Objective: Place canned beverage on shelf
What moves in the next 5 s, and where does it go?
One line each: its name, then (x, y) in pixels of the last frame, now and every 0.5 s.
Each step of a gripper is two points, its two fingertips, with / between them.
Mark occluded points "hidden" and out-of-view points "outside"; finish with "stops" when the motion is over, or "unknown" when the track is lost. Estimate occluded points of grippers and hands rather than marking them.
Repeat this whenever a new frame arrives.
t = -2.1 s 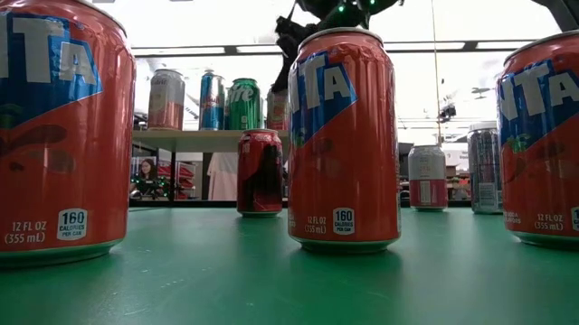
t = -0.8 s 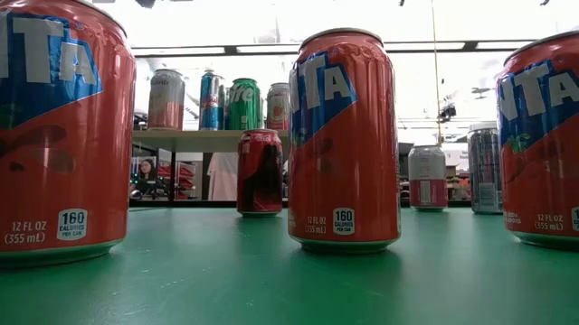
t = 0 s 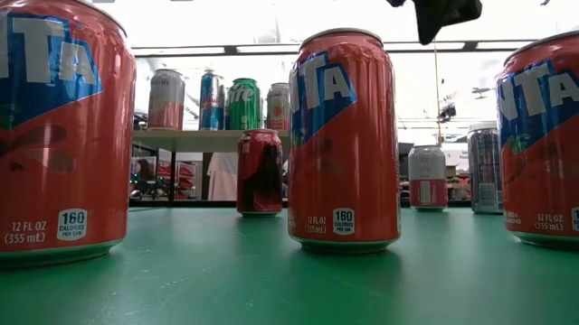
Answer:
slim silver and blue can: (487, 171) (487, 171) (487, 171) (487, 171) (487, 171) (489, 171) (426, 101) (363, 31) (306, 4) (271, 3) (258, 2)
robot's left gripper: outside outside outside outside outside outside outside outside outside (278, 14)/outside (274, 10)/outside
robot's right gripper: (426, 46)/(426, 46) (455, 93)/(455, 93) (454, 95)/(465, 98) (477, 118)/(512, 117) (474, 138)/(507, 136) (491, 156)/(509, 154) (457, 113)/(473, 117) (393, 19)/(393, 35) outside/(336, 3) outside outside

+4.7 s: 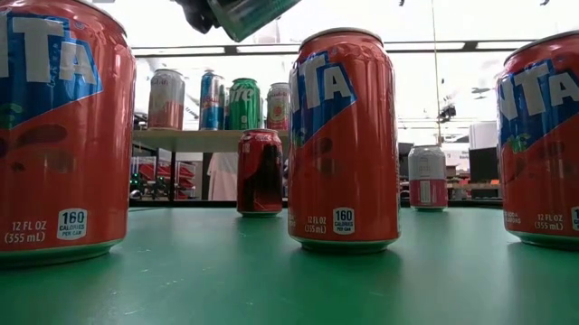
robot's left gripper: (278, 9)/outside (272, 5)/outside outside outside outside outside outside outside outside outside outside

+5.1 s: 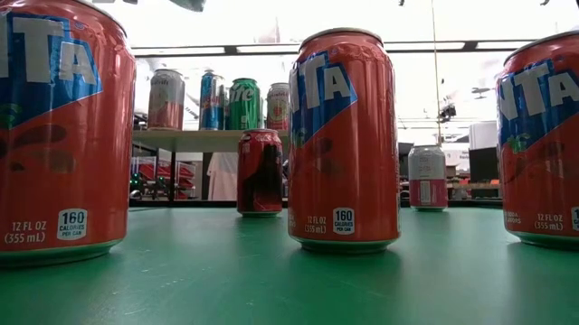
slim silver and blue can: hidden (228, 0) (241, 23) (224, 60) (199, 68) (200, 77) (208, 92) (211, 94) stops
robot's right gripper: outside outside (225, 8)/(235, 19) (204, 36)/(215, 46) (179, 54)/(192, 61) (183, 58)/(197, 65) (192, 74)/(207, 79) (197, 76)/(212, 82) (197, 78)/(215, 85) (197, 76)/(215, 83) (195, 55)/(214, 62)

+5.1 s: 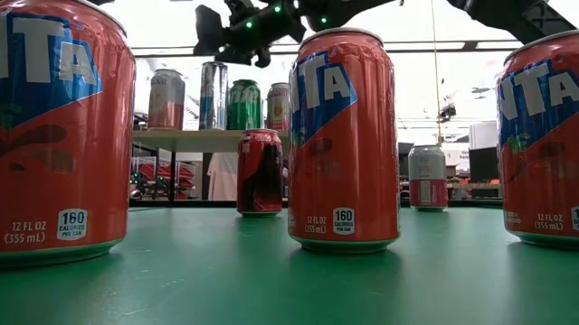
robot's left gripper: outside outside outside outside outside outside outside outside outside outside (202, 10)/(202, 10)
robot's right gripper: (196, 49)/(214, 57) (211, 48)/(215, 50) (208, 54)/(209, 54) (210, 62)/(210, 62) (207, 61)/(207, 61) (210, 55)/(210, 55) (231, 70)/(231, 70) (222, 81)/(222, 81) (244, 71)/(244, 71) (270, 48)/(270, 48) (266, 54)/(266, 54)

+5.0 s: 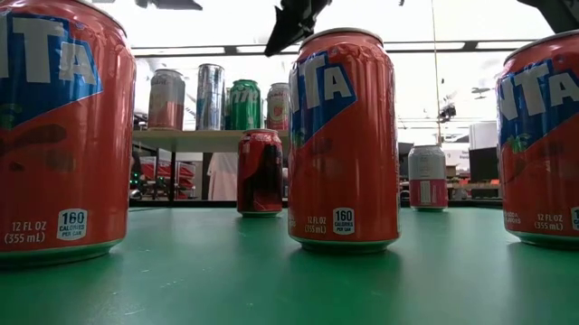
robot's left gripper: (202, 10)/(202, 10) (214, 57)/(214, 57) (212, 65)/(212, 65) (214, 61)/(214, 61) (208, 63)/(208, 63) (210, 67)/(210, 67) (209, 55)/(209, 55) (211, 65)/(211, 65) (211, 66)/(211, 66) (214, 62)/(214, 62) (210, 48)/(210, 48)
robot's right gripper: (266, 54)/(266, 54) (233, 56)/(233, 56) (229, 64)/(229, 64) (227, 60)/(227, 60) (216, 75)/(216, 75) (218, 74)/(218, 74) stops

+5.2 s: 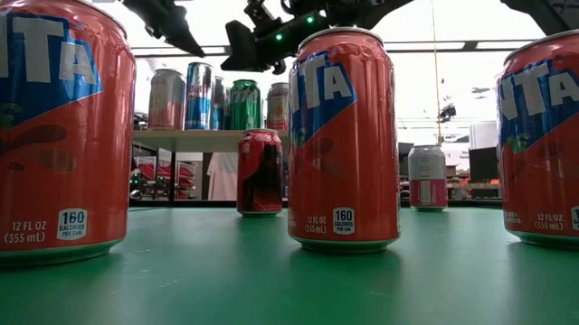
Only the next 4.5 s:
robot's left gripper: (204, 56)/(204, 56) (208, 68)/(208, 68) (203, 52)/(203, 52) (196, 48)/(196, 48) (195, 54)/(195, 54) (194, 62)/(194, 62) (196, 54)/(196, 54) (202, 53)/(202, 53) (214, 26)/(214, 26) outside
robot's right gripper: (222, 67)/(222, 67) (222, 57)/(222, 57) (218, 44)/(218, 44) (214, 39)/(214, 39) (210, 61)/(210, 61) (207, 59)/(207, 59) (213, 57)/(213, 57) (240, 40)/(240, 40) (286, 43)/(286, 43) (330, 60)/(330, 60)

